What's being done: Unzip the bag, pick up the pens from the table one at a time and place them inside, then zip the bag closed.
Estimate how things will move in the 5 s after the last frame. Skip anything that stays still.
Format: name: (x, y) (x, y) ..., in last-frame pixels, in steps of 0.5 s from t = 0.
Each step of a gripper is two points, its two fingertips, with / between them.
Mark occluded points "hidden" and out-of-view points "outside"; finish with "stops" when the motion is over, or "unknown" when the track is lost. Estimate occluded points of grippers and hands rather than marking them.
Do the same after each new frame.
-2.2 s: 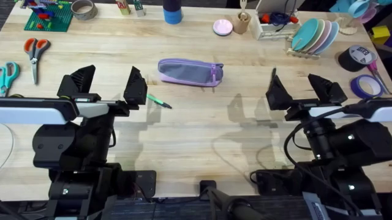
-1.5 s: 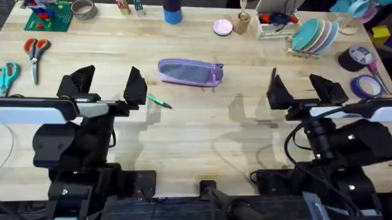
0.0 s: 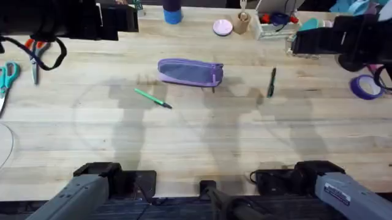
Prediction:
robot's left gripper: (83, 19)/(126, 21) (90, 13)/(132, 33) (101, 1)/(133, 40) (123, 9)/(147, 47) (132, 21)/(146, 53) (135, 17)/(148, 49) (139, 31)/(150, 57) (161, 50)/(166, 71) (166, 52)/(171, 71) (170, 62)/(170, 62) (170, 61)/(170, 61)
robot's right gripper: (296, 46)/(333, 48) (296, 46)/(333, 48) (296, 46)/(333, 48) (296, 46)/(333, 48) (296, 46)/(333, 48) (296, 46)/(333, 47) (296, 47)/(333, 47) (296, 46)/(333, 46) (297, 45)/(334, 44) (297, 45)/(334, 44) (275, 44)/(302, 47)

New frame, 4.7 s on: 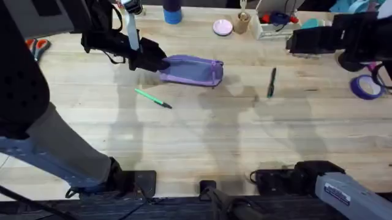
robot's right gripper: (290, 45)/(325, 44) (253, 52)/(280, 53) (228, 60)/(262, 58) (221, 61)/(255, 59) (216, 66)/(248, 65) (203, 66)/(232, 67) (197, 64)/(225, 67) (205, 65)/(219, 67) (212, 66)/(212, 66) (217, 58)/(217, 58) (219, 54)/(219, 54)

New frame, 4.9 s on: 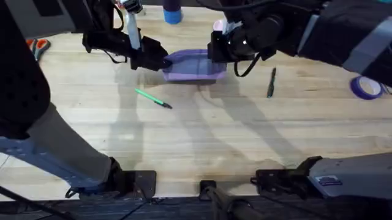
robot's right gripper: (219, 54)/(219, 54) (220, 53)/(220, 53) (221, 51)/(221, 51) (222, 50)/(222, 50) (222, 50)/(222, 50) (230, 40)/(230, 40) (230, 40)/(230, 40) (218, 38)/(250, 40) (223, 49)/(258, 50) (218, 60)/(251, 61) (204, 72)/(233, 71)

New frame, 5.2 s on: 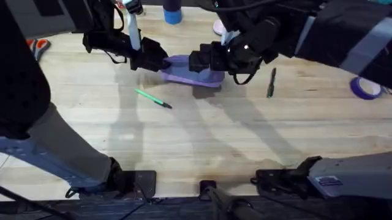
robot's right gripper: (201, 69)/(230, 71) (194, 66)/(225, 69) (202, 68)/(232, 72) (199, 65)/(227, 70) (206, 66)/(220, 68) (214, 67)/(214, 67) (216, 61)/(216, 61) (217, 59)/(217, 59) (215, 58)/(215, 58) (203, 58)/(203, 58) (191, 59)/(191, 59)

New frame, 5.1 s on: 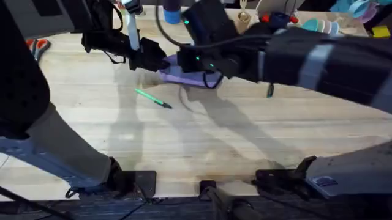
purple zippered pencil bag: (191, 70) (185, 65) stops
robot's right gripper: (187, 59)/(187, 59) (168, 50)/(168, 50) (165, 52)/(165, 52) (147, 56)/(147, 56) (154, 54)/(162, 52) (188, 37)/(217, 31) (180, 42)/(198, 16) (183, 39)/(197, 6) (179, 59)/(187, 30) (177, 65)/(184, 38) (175, 60)/(180, 42)

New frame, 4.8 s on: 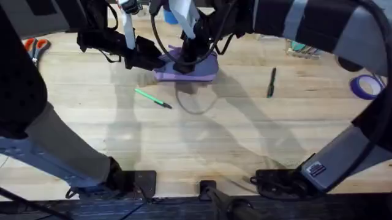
robot's left gripper: (166, 60)/(166, 60) (166, 60)/(166, 60) (166, 60)/(166, 60) (166, 60)/(166, 60) (166, 60)/(166, 60) (166, 60)/(166, 60) (166, 60)/(166, 60) (166, 60)/(166, 60) (165, 49)/(170, 70) (161, 45)/(167, 69) (150, 44)/(157, 73)
robot's right gripper: (175, 64)/(181, 39) (176, 56)/(179, 46) (177, 51)/(177, 50) (178, 43)/(178, 43) (171, 47)/(171, 47) (155, 49)/(155, 49) (156, 64)/(168, 44) (180, 46)/(198, 24) (190, 39)/(209, 17) (198, 45)/(217, 24) (197, 40)/(215, 17)

